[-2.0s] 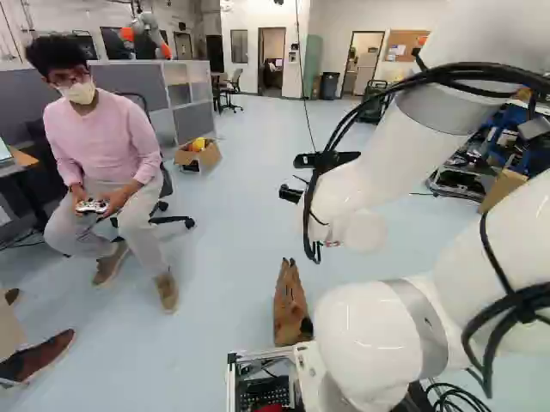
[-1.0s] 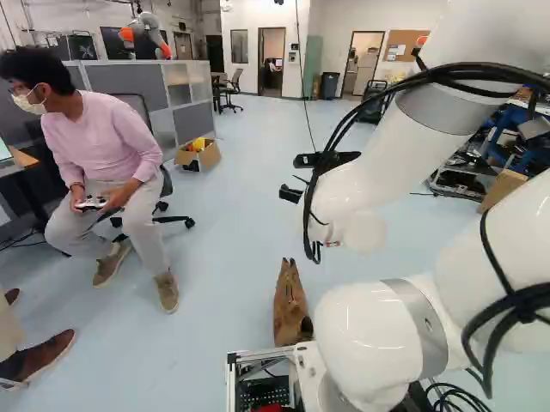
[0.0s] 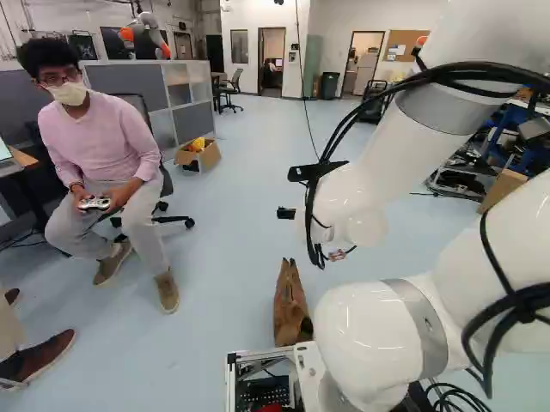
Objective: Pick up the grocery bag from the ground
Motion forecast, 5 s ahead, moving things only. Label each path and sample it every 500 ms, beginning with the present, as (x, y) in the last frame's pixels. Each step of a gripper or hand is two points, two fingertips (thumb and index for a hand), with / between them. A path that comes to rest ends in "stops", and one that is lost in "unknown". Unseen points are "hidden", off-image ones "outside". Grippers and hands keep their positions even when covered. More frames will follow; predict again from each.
robot's right gripper: (278, 210)/(314, 206) (277, 224)/(312, 219) (276, 238)/(310, 233) (275, 251)/(308, 246) (274, 263)/(305, 258) (273, 274)/(303, 269) (272, 284)/(301, 279) (271, 294)/(299, 288) (271, 302)/(298, 297) (272, 306)/(295, 302) (281, 306)/(285, 305)

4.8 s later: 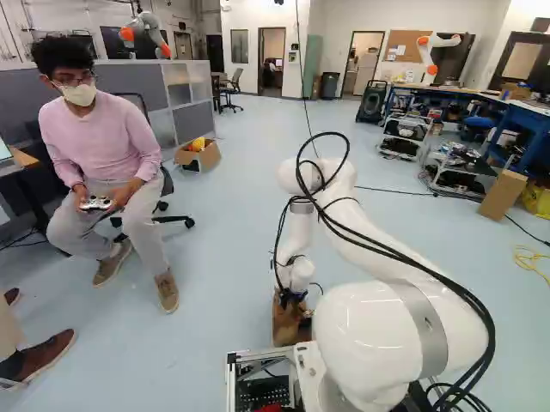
brown paper grocery bag: (291, 309) (291, 311) (290, 312) (290, 310) (292, 303) (293, 293) (295, 281) (296, 270) (297, 261) (297, 251) (298, 233)
robot's right gripper: (278, 306)/(288, 304) (283, 305)/(284, 305) (283, 303)/(284, 303) (284, 295)/(285, 295) (285, 286)/(286, 285) (287, 276)/(288, 275) (288, 265)/(289, 265) (289, 253)/(290, 253) (290, 247)/(291, 247) (290, 238)/(291, 238) (291, 221)/(292, 221)

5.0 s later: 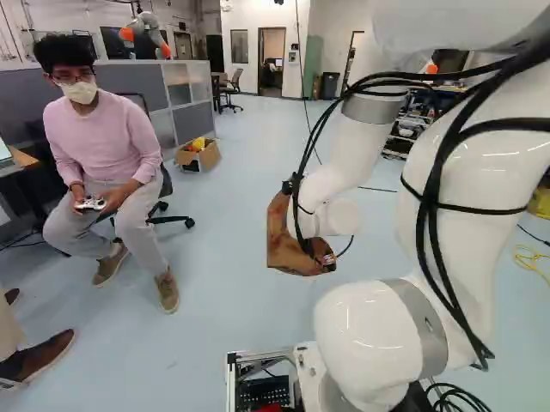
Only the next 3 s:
brown paper grocery bag: (298, 233) (299, 209) (299, 191) (299, 184) stops
silver game controller: (90, 205) (89, 207) (86, 206) (82, 206) (70, 197) (74, 198) (81, 199)
human hand on the left: (81, 202)/(81, 215) (79, 203)/(79, 215) (76, 203)/(77, 214) (71, 203)/(72, 214) (66, 189)/(57, 202) (68, 191)/(60, 204) (72, 192)/(65, 208)
robot's right gripper: (291, 221)/(292, 221) (293, 201)/(295, 201) (296, 188)/(297, 188) (298, 182)/(299, 182) stops

